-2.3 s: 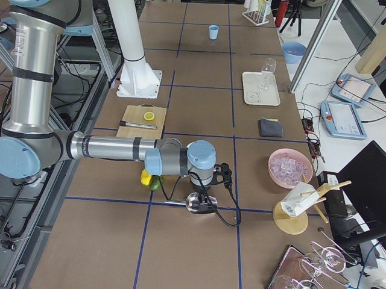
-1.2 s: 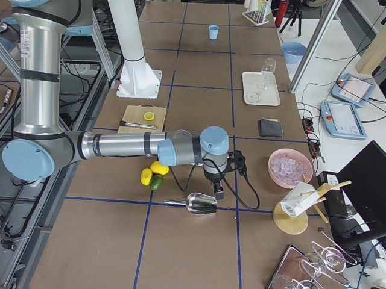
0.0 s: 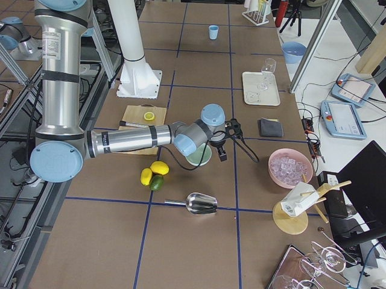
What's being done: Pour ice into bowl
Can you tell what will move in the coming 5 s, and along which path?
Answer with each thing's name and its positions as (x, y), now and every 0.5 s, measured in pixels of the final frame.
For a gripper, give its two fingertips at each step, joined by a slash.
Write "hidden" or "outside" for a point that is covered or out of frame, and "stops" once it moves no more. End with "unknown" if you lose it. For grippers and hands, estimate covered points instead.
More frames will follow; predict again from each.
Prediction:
light green bowl: (198, 155) (198, 155) (202, 144) (209, 125) (215, 107) (215, 90) (210, 74) (207, 65) stops
robot's right gripper: (216, 142)/(222, 158) (204, 151)/(210, 166) (202, 157)/(205, 166) (204, 158)/(205, 159) (215, 126)/(216, 127) (217, 90)/(217, 91) (209, 72)/(209, 72) (206, 70)/(206, 70) (205, 68)/(205, 71) (216, 59)/(217, 69) (235, 75)/(240, 86)

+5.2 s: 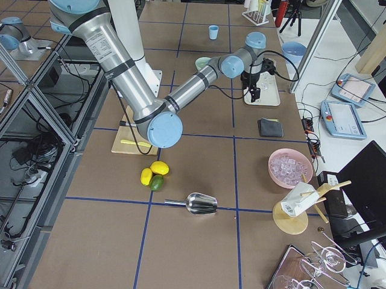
robot's left gripper: outside outside outside outside/(217, 4) outside/(223, 2) outside/(226, 0) (224, 2)/(220, 8) (215, 13)/(213, 19) (210, 22)/(209, 27) (210, 28)/(209, 34) (211, 33)/(210, 39)
robot's right gripper: (244, 89)/(251, 101) (247, 134)/(259, 149) (226, 174)/(234, 193) (217, 185)/(224, 205) (217, 185)/(224, 205) (218, 185)/(225, 205) (217, 186)/(224, 206) (217, 185)/(223, 205) (216, 186)/(223, 206) stops

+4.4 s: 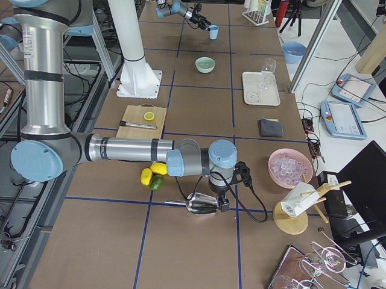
light blue cup: (213, 32) (214, 32) (214, 32) (214, 32) (215, 32) (216, 31) (217, 30) (218, 32) (219, 39) (216, 45) (214, 44)
robot's left gripper: (209, 27)/(209, 33) (211, 32)/(210, 38) (212, 34)/(212, 40) (214, 32)/(215, 38) (216, 35)/(216, 41) (217, 35)/(217, 40) (219, 33)/(217, 39) (221, 34)/(218, 41) (224, 40)/(221, 48) (221, 45)/(217, 54) (218, 45)/(215, 54)

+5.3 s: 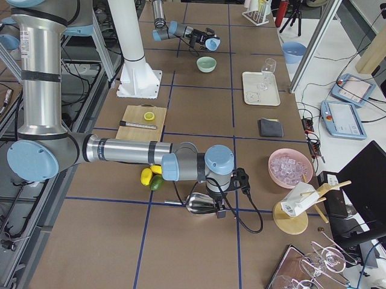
light blue cup: (212, 44) (212, 45) (212, 46) (211, 47) (211, 48) (211, 49) (211, 48) (211, 45) (211, 41) (209, 36) (208, 32)
robot's left gripper: (218, 42)/(215, 50) (218, 42)/(215, 51) (217, 42)/(214, 50) (216, 46)/(213, 53) (216, 47)/(213, 53) (216, 48)/(213, 53) (216, 49)/(214, 52) (216, 47)/(214, 50) (216, 37)/(214, 44) (215, 34)/(211, 44) (213, 35)/(210, 42)

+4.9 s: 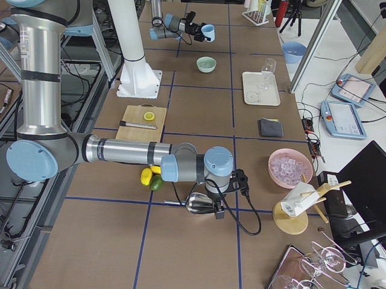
robot's left gripper: (213, 35)/(210, 42) (213, 35)/(211, 40) (213, 31)/(211, 35) (213, 29)/(212, 33) (213, 31)/(212, 36) (213, 35)/(213, 39) (213, 36)/(213, 40) (213, 33)/(212, 39) (215, 27)/(214, 32) (224, 14)/(221, 21) outside/(226, 5)
robot's right gripper: (213, 192)/(218, 214) (213, 192)/(218, 214) (213, 192)/(218, 213) (213, 192)/(219, 213) (214, 191)/(219, 213) (214, 191)/(219, 213) (215, 191)/(220, 213) (215, 191)/(220, 213) (215, 191)/(220, 213) (215, 191)/(221, 212) (218, 186)/(224, 207)

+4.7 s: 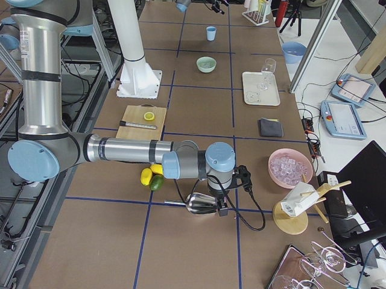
robot's left gripper: (227, 8)/(223, 16) outside outside outside stops
robot's right gripper: (216, 190)/(221, 211) (219, 182)/(226, 203) (222, 165)/(229, 185) (222, 133)/(230, 151) (227, 100)/(235, 115) (224, 72)/(229, 85) (218, 59)/(219, 69) (211, 62)/(212, 71) (208, 68)/(209, 73) (208, 69)/(208, 70) (209, 64)/(209, 64)

